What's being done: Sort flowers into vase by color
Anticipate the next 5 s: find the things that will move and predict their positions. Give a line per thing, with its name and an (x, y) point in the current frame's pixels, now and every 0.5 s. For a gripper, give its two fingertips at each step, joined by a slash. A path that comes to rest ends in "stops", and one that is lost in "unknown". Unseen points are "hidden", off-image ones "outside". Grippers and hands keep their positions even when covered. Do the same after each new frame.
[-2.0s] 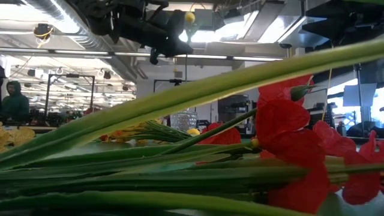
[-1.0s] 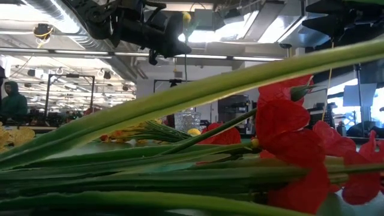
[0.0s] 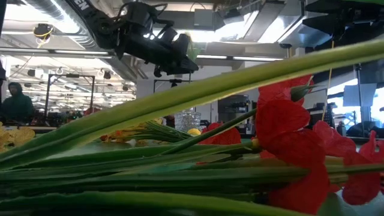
yellow tulip: (191, 74) (190, 85) stops
yellow flower bunch: (144, 132) (144, 132) (144, 132) (144, 132) (144, 132) (156, 130) (173, 123) (191, 104) (196, 76) (202, 48) (202, 35)
robot's left gripper: (194, 70)/(198, 68) (188, 67)/(195, 66) (176, 44)/(185, 37) (159, 78)/(176, 65) (145, 129)/(168, 118) (166, 136)/(186, 126) (174, 132)/(179, 130) (200, 87)/(200, 87) (182, 20)/(182, 20) (199, 35)/(199, 35) (199, 40)/(199, 40)
robot's right gripper: (306, 8)/(304, 22) (307, 6)/(304, 20) (307, 6)/(304, 20) (307, 6)/(304, 20) (308, 4)/(304, 19) (310, 1)/(304, 17) (310, 1)/(304, 17) (310, 1)/(304, 17) (310, 1)/(304, 17) (309, 4)/(304, 20) (309, 5)/(304, 20)

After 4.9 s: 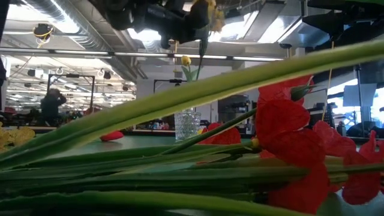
yellow flower bunch: (206, 33) (185, 41) (189, 55) (199, 68) (209, 72) (212, 72) stops
red tulip: (99, 137) (99, 137) (99, 137) (99, 137) (99, 137) (99, 137) (99, 137) (99, 137) (99, 137) (95, 135) (139, 71)
robot's left gripper: (204, 35)/(204, 35) (185, 42)/(185, 42) (190, 57)/(190, 57) (195, 72)/(198, 71) (178, 71)/(188, 70) (143, 79)/(151, 73) (57, 118)/(65, 117) (37, 123)/(43, 123) (28, 141)/(36, 142) (37, 143)/(40, 143) (123, 83)/(123, 83)
robot's right gripper: (309, 4)/(304, 20) (308, 6)/(303, 21) (307, 11)/(303, 26) stops

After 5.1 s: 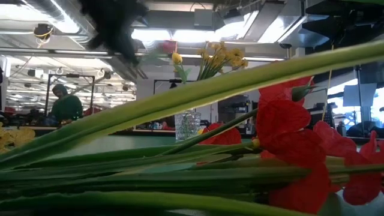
red tulip: (150, 55) hidden hidden hidden (244, 11) (254, 12) hidden hidden hidden hidden hidden
robot's left gripper: (137, 64)/(137, 64) outside outside outside outside outside outside outside outside outside (189, 8)/(191, 4)
robot's right gripper: (307, 11)/(303, 26) outside/(302, 12) outside outside outside/(243, 6) outside outside outside outside outside outside

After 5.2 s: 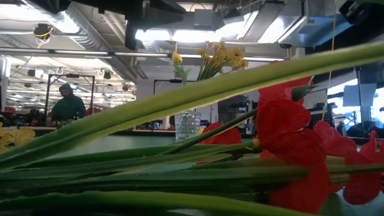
robot's left gripper: (183, 17)/(185, 12) (180, 17)/(182, 12) (181, 23)/(183, 18) (180, 28)/(183, 24) stops

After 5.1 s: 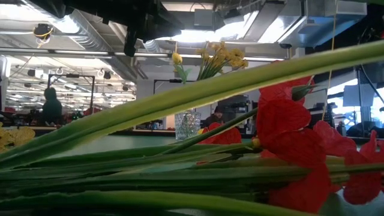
red flower bunch: (380, 35) (380, 35) hidden hidden hidden (235, 128) (235, 128) (235, 128) (237, 128) (240, 128) (241, 128)
robot's left gripper: (182, 31)/(184, 27) (182, 31)/(184, 27) (182, 31)/(184, 27) (182, 31)/(184, 27) (182, 31)/(184, 27) (182, 31)/(184, 27) (181, 36)/(183, 32) (180, 41)/(182, 38) (179, 46)/(182, 42) stops
robot's right gripper: outside outside outside outside outside outside outside/(382, 105) (371, 119)/(356, 129) (368, 131)/(354, 142) (383, 156)/(367, 159) outside

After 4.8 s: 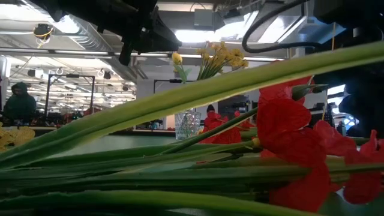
red flower bunch: (241, 128) (241, 128) (241, 128) (241, 128) (241, 128) (241, 128) (240, 128) (235, 127) (229, 119) (228, 78) (243, 41)
shiny red vase: hidden hidden hidden hidden hidden hidden hidden (360, 125) (357, 122) (355, 111) (346, 103)
robot's left gripper: (179, 47)/(181, 44) (178, 48)/(181, 45) (177, 53)/(180, 50) (177, 57)/(179, 54) (177, 58)/(179, 55) (177, 61)/(178, 57) (177, 59)/(178, 56) (177, 59)/(178, 56) (177, 59)/(178, 56) (177, 55)/(178, 51) (171, 16)/(171, 11)
robot's right gripper: outside/(383, 161) (372, 129)/(358, 130) outside/(381, 133) outside outside outside outside (349, 145)/(356, 152) (315, 124)/(320, 131) (308, 91)/(311, 100) (306, 65)/(309, 73)

